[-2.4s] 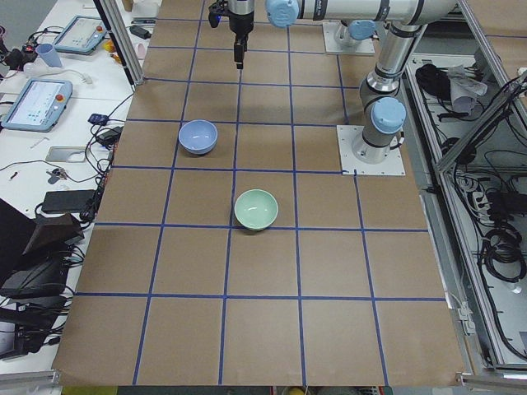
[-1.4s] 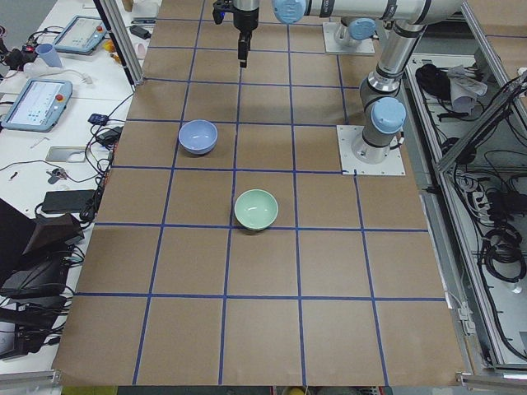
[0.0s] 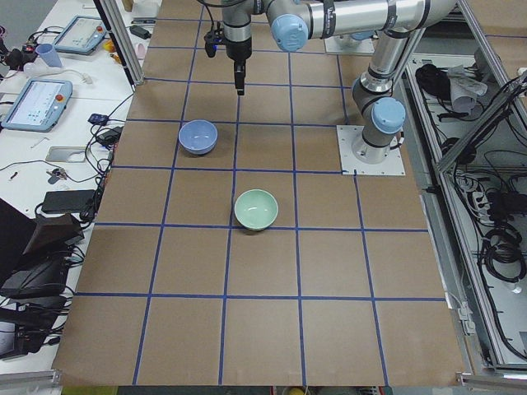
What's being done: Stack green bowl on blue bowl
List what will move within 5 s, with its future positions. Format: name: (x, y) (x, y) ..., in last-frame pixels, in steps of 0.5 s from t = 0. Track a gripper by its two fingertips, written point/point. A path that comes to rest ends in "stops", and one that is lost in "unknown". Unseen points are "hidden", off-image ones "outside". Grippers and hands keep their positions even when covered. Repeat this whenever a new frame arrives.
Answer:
robot's left gripper: (241, 95)/(242, 77) (243, 134)/(245, 114) (244, 167)/(246, 145) (244, 194)/(249, 171) (245, 219)/(250, 195) (248, 233)/(253, 209) (250, 242)/(255, 218) (252, 244)/(256, 220) (255, 241)/(259, 218) (255, 240)/(259, 220) (257, 233)/(258, 228)

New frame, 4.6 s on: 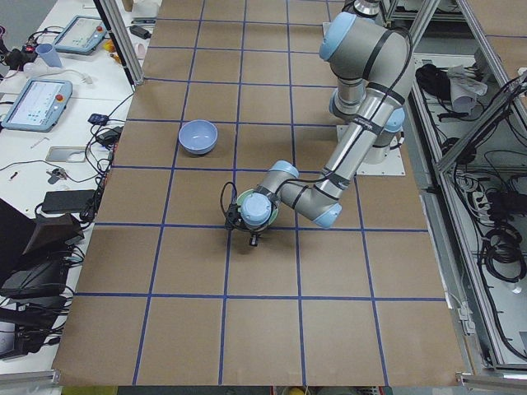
green bowl: (256, 210) (258, 210) (258, 206) (255, 194) (252, 183) (244, 169) (226, 150) (208, 130) (199, 125) (194, 125) (193, 125)
robot's left gripper: (256, 239)/(259, 222) (257, 233)/(257, 228) (256, 232)/(257, 228) (255, 230)/(256, 227) (252, 219)/(252, 216) (240, 188)/(240, 185) (218, 156)/(218, 153) (205, 150)/(206, 147) (194, 139)/(194, 136) (189, 136)/(189, 133) (193, 142)/(193, 139)

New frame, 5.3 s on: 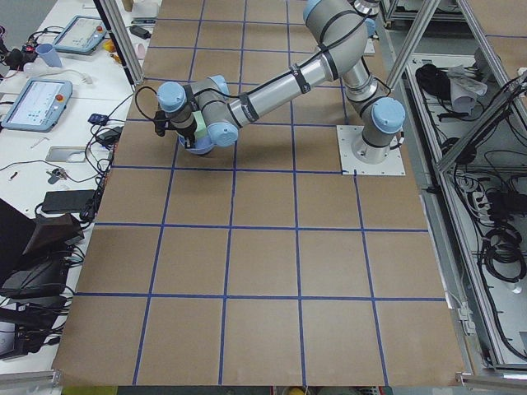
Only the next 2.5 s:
robot's left gripper: (194, 143)/(194, 140) (197, 147)/(197, 140) (195, 144)/(195, 125) (199, 116)/(201, 97) (217, 79)/(219, 61) (240, 67)/(243, 51)

